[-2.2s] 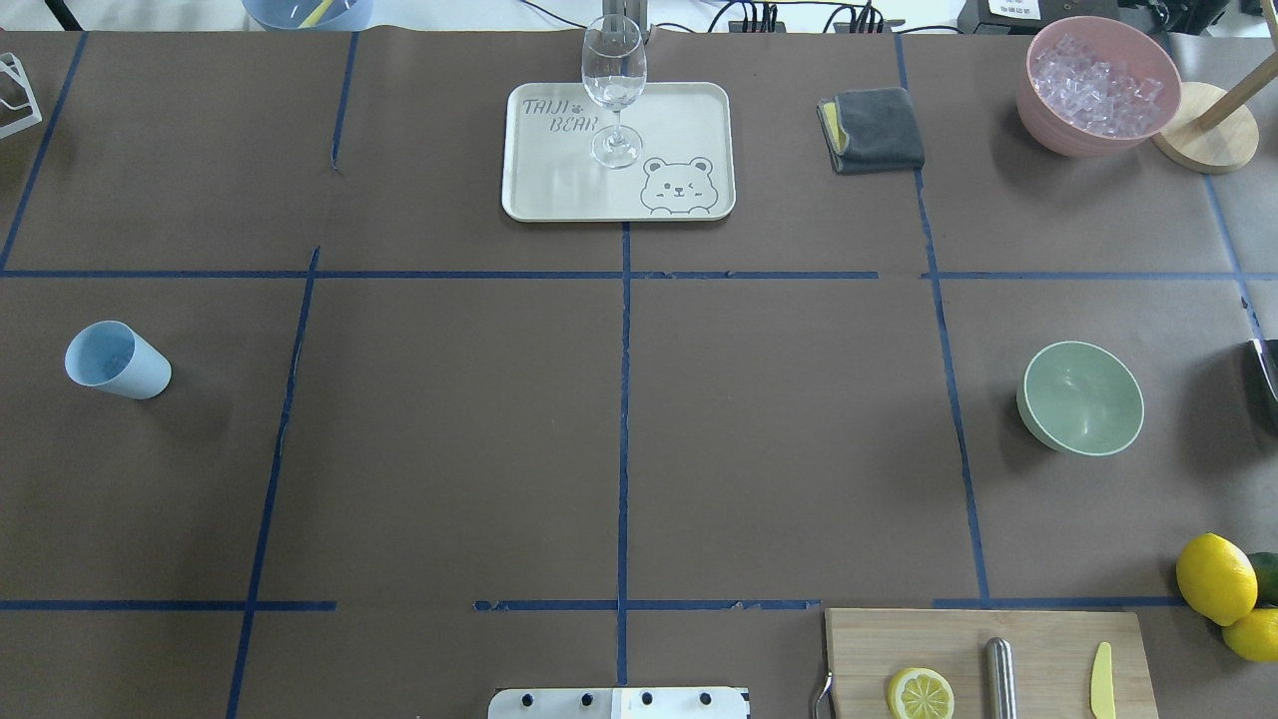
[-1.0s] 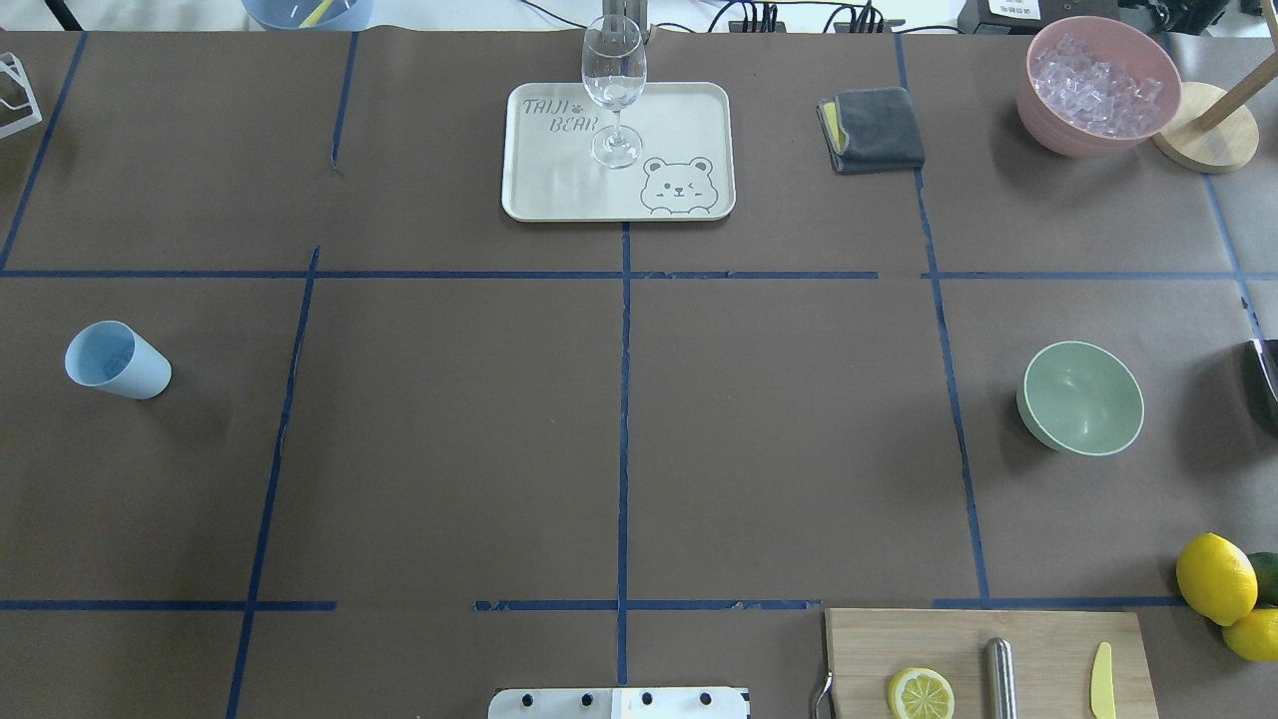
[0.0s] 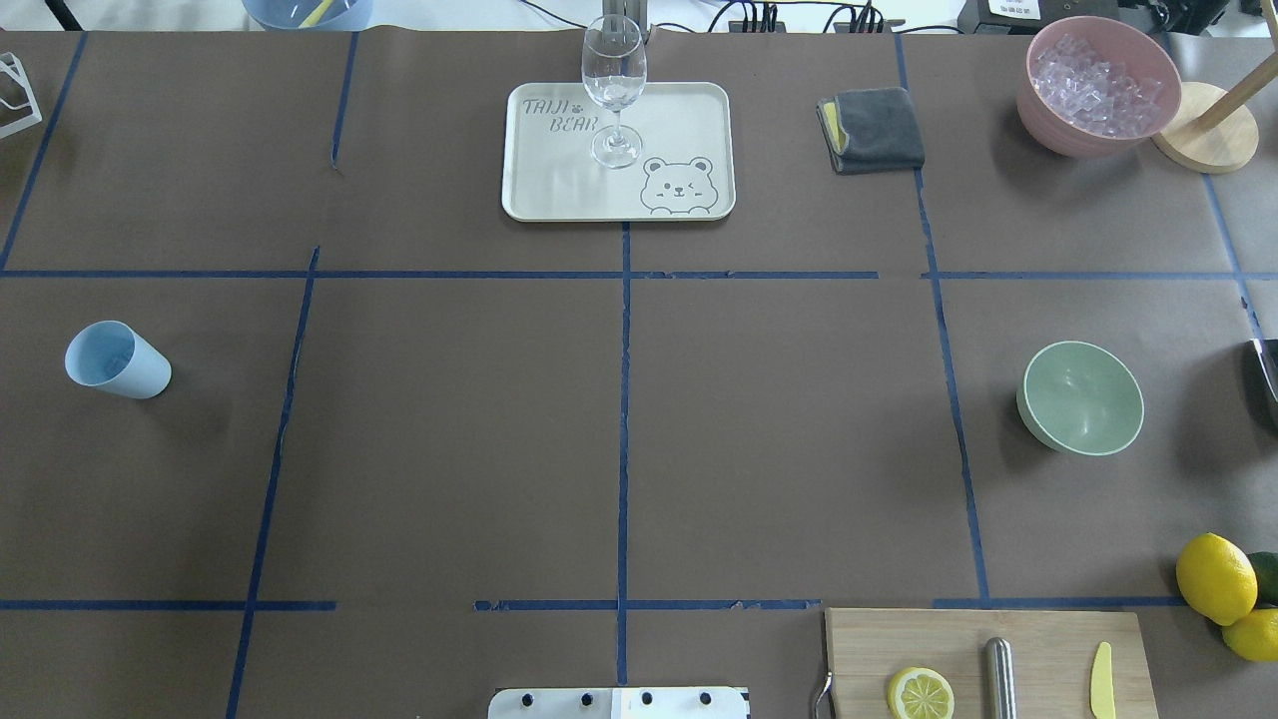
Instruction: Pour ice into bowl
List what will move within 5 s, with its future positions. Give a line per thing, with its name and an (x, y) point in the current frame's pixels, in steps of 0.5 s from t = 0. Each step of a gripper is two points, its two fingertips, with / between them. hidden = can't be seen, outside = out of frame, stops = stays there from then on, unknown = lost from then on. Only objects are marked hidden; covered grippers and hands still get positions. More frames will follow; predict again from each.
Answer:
green bowl: (1080, 399) (1080, 399) (1080, 399) (1080, 399) (1079, 400) (1075, 402) (1064, 398) (1015, 374) (859, 341) (679, 326) (596, 340)
robot's right gripper: outside (1215, 303)/outside (1127, 344)/(1192, 337) (1100, 372)/(1148, 365) (1108, 388)/(1149, 381) (1119, 395)/(1131, 392) (1114, 390)/(1118, 389) (1065, 365)/(1068, 364) (913, 338)/(917, 338) (726, 325)/(730, 326) (643, 349)/(647, 350)

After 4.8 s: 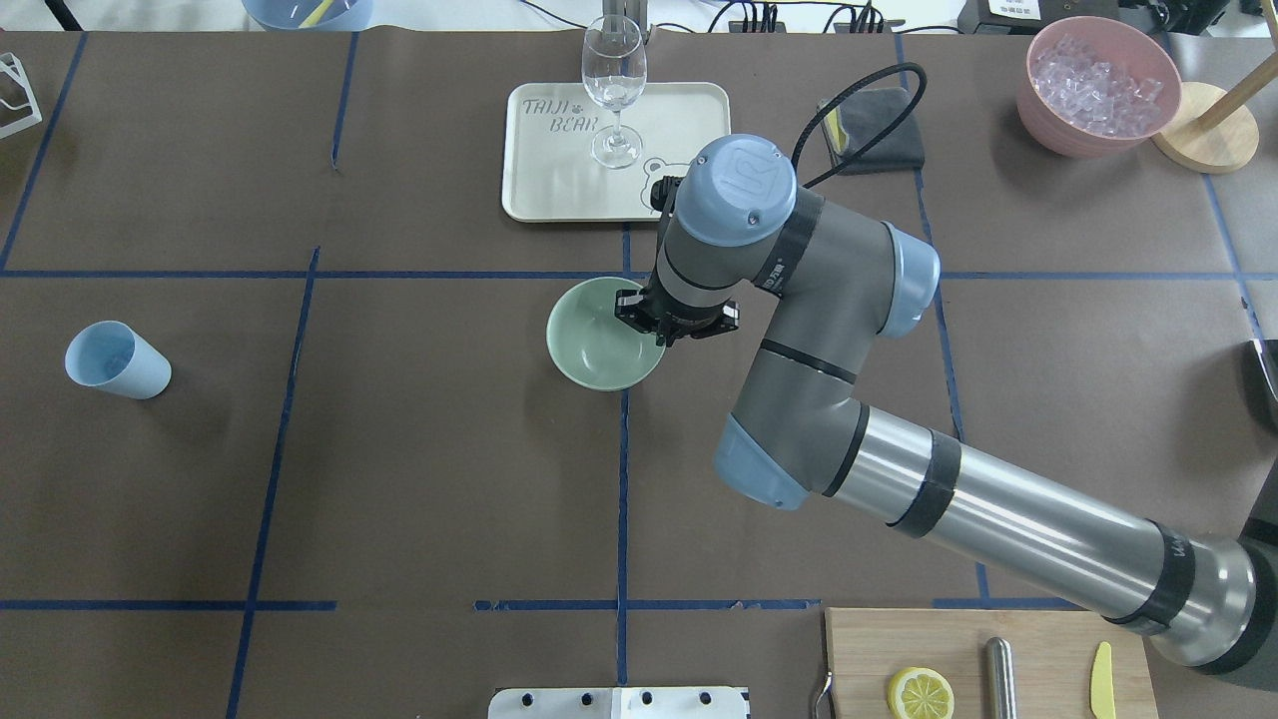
green bowl: (605, 334) (581, 350) stops
robot's left gripper: outside outside outside outside outside outside outside outside outside/(52, 230) (31, 251)/(103, 262) (34, 284)/(112, 293)
robot's right gripper: (661, 338)/(665, 339) (633, 357)/(637, 357) (635, 359)/(640, 359) (623, 348)/(660, 352) (674, 246)/(752, 253) (903, 175)/(986, 170) (1176, 192)/(1260, 178) outside outside stops

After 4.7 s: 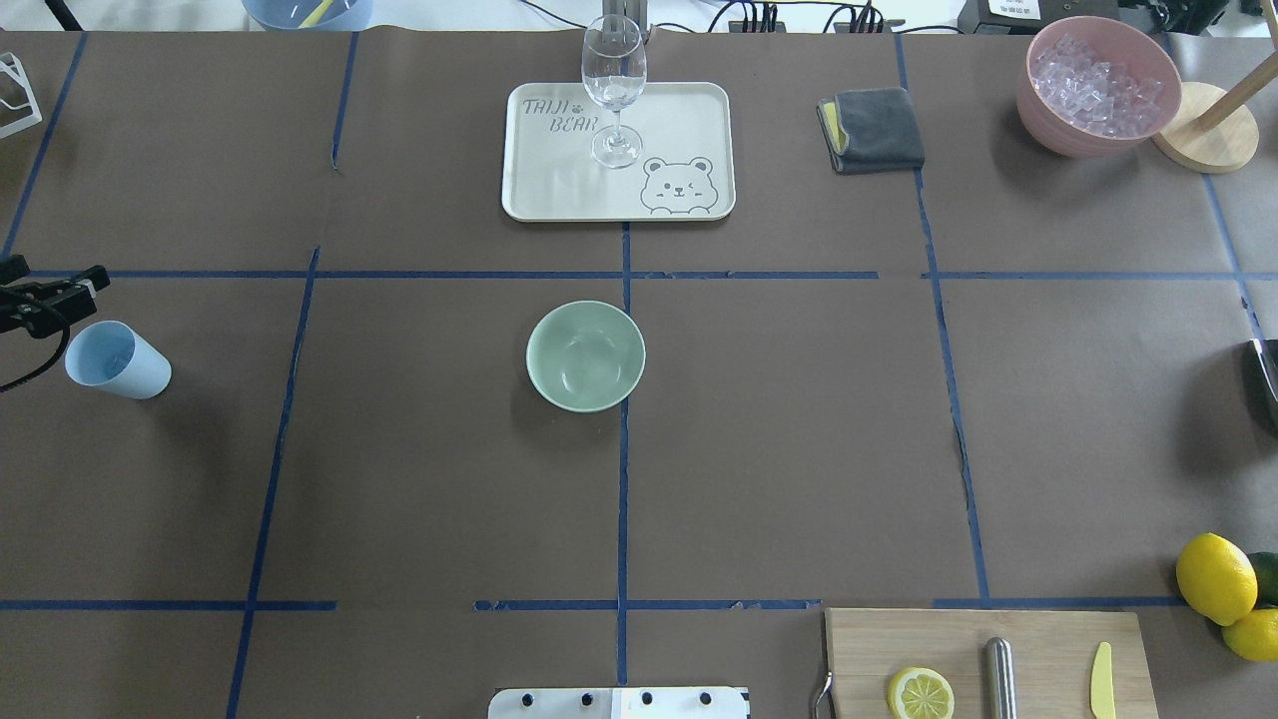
light blue cup: (118, 359) (118, 359) (118, 359) (118, 359) (118, 359) (118, 359) (118, 359) (119, 358) (117, 353) (146, 345) (221, 328)
robot's left gripper: (29, 264)/(104, 275) (34, 294)/(114, 301) (39, 325)/(118, 328) (54, 345)/(131, 346) (66, 356)/(142, 357) (85, 364)/(159, 364) (97, 366)/(170, 366) (109, 365)/(179, 365) (117, 360)/(167, 360) (134, 346)/(187, 354) (212, 327)/(264, 344)

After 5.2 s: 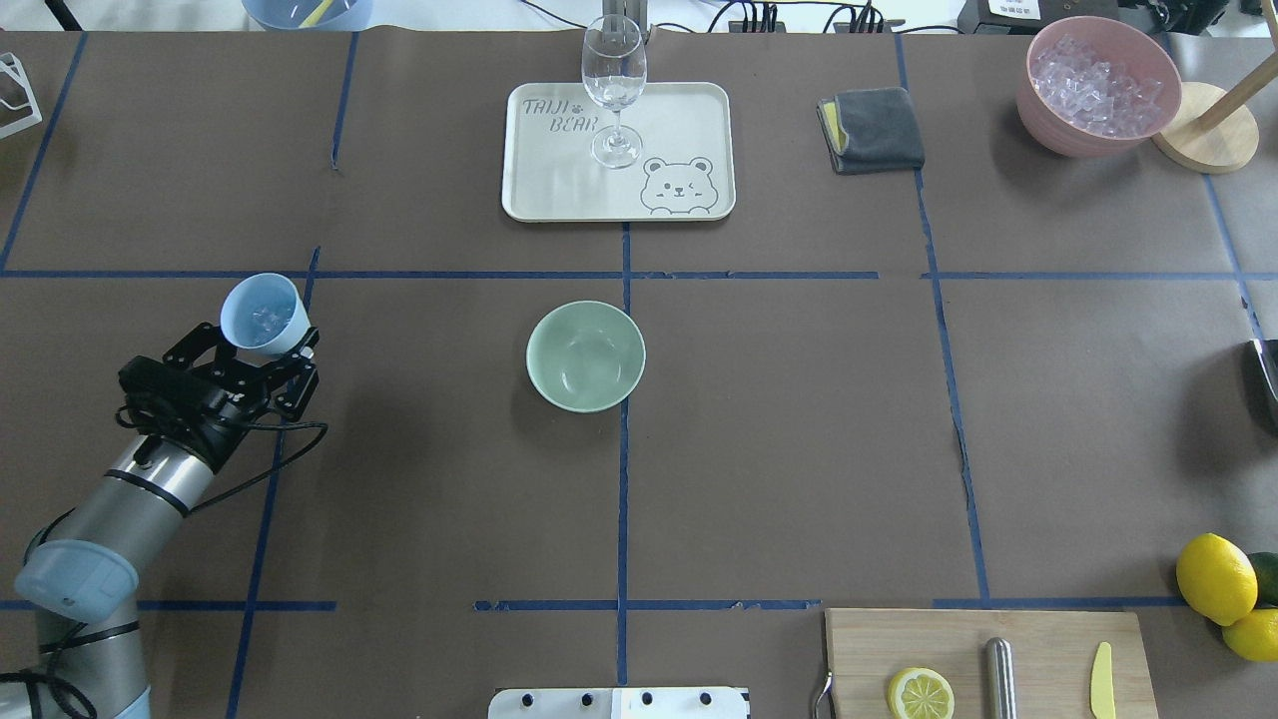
light blue cup: (268, 318) (391, 283) (477, 261) (499, 277) (505, 282) (496, 290) (493, 306) (494, 312) (495, 311) (497, 283) (493, 239)
clear ice cubes: (272, 326) (391, 291) (473, 267) (496, 281) (507, 287) (504, 300) (552, 345) (581, 364) stops
robot's left gripper: (262, 311)/(314, 332) (384, 271)/(435, 298) (445, 246)/(492, 277) (468, 242)/(496, 283) (480, 240)/(492, 282) (476, 248)/(476, 286) (483, 266)/(476, 300) (485, 271)/(474, 303) (484, 270)/(474, 302) (478, 240)/(482, 278) (473, 192)/(499, 239)

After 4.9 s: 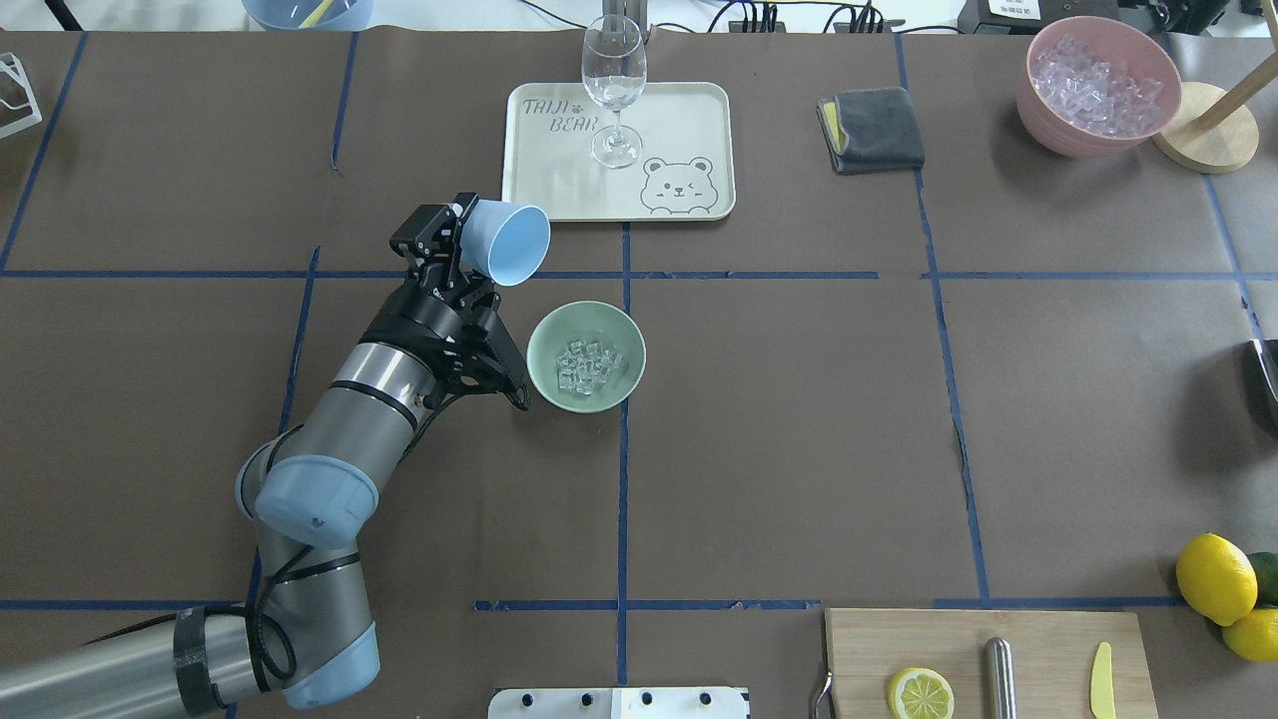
light blue cup: (503, 240) (413, 236) (322, 232) (206, 244) (123, 271) (113, 298) (103, 325) (103, 343) (109, 356) (110, 363) (110, 368)
robot's left gripper: (472, 197)/(496, 243) (442, 177)/(485, 224) (332, 205)/(383, 238) (209, 256)/(261, 272) (93, 274)/(145, 280) (59, 294)/(114, 300) (97, 331)/(149, 339) (104, 349)/(155, 357) (112, 360)/(162, 368) (97, 364)/(168, 375) (74, 347)/(147, 355)

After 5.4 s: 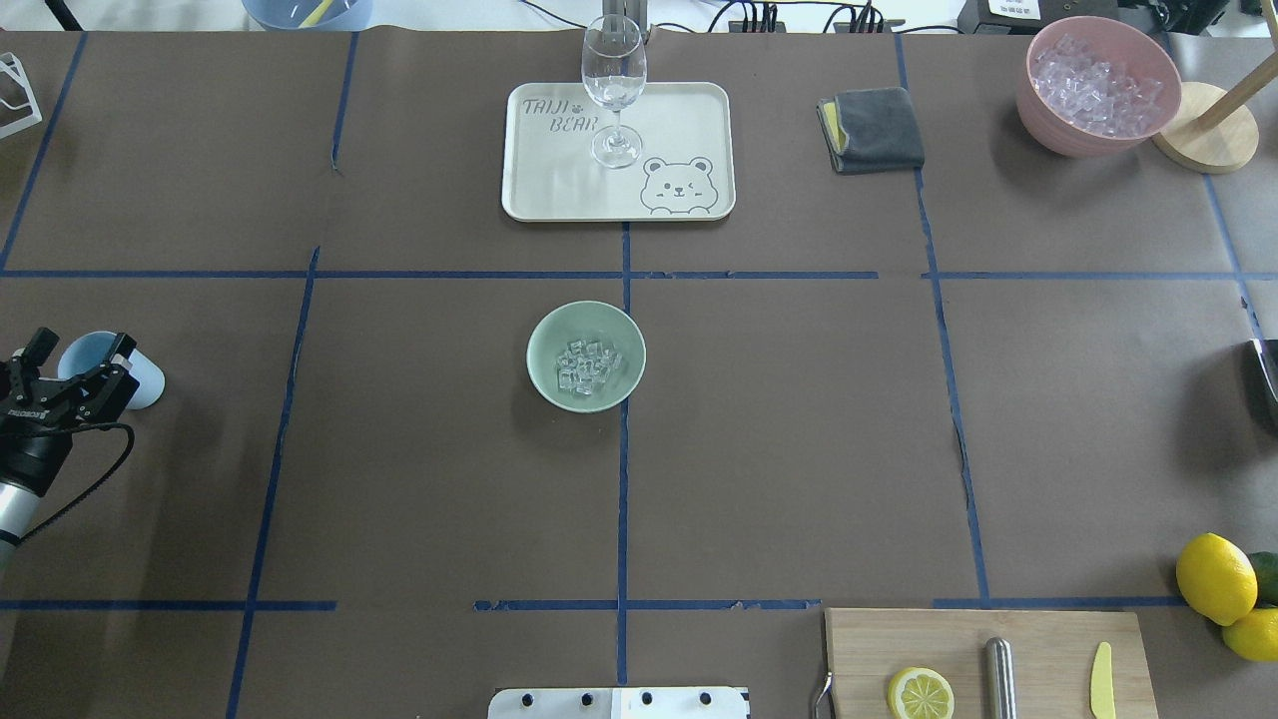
robot's left gripper: (55, 333)/(128, 338) (52, 310)/(129, 329) (54, 237)/(132, 277) outside/(39, 197) outside outside outside stops
robot's right gripper: outside outside outside outside outside outside outside (1056, 224)/(1138, 204) (813, 294)/(899, 287) (680, 339)/(759, 340) (621, 357)/(691, 359)

